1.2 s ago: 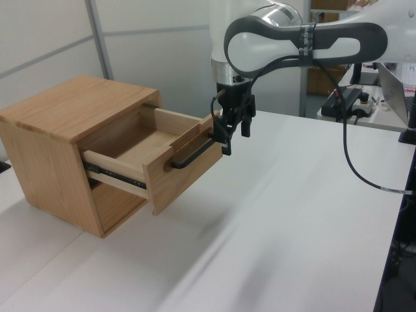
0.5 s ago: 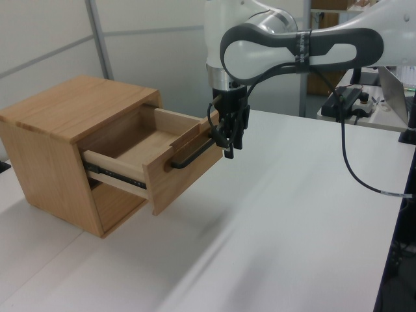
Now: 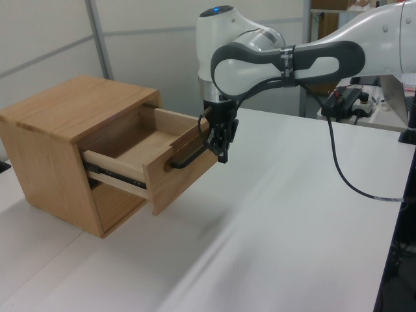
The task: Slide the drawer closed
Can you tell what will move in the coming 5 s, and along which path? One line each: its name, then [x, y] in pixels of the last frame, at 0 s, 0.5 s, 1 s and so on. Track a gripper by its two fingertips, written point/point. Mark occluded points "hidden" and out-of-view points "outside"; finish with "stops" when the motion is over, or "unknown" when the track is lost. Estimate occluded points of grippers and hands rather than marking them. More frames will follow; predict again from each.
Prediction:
wooden drawer with black handle: [155, 151] [146, 149] [132, 143] [112, 136] [100, 132] stops
gripper: [222, 162]/[221, 163] [209, 168]/[209, 169] [185, 160]/[185, 160] [151, 153]/[151, 153] [134, 147]/[134, 147] [135, 147]/[135, 147] [156, 160]/[156, 160] [205, 151]/[205, 152] [235, 143]/[232, 147] [240, 137]/[231, 151] [244, 134]/[233, 153]

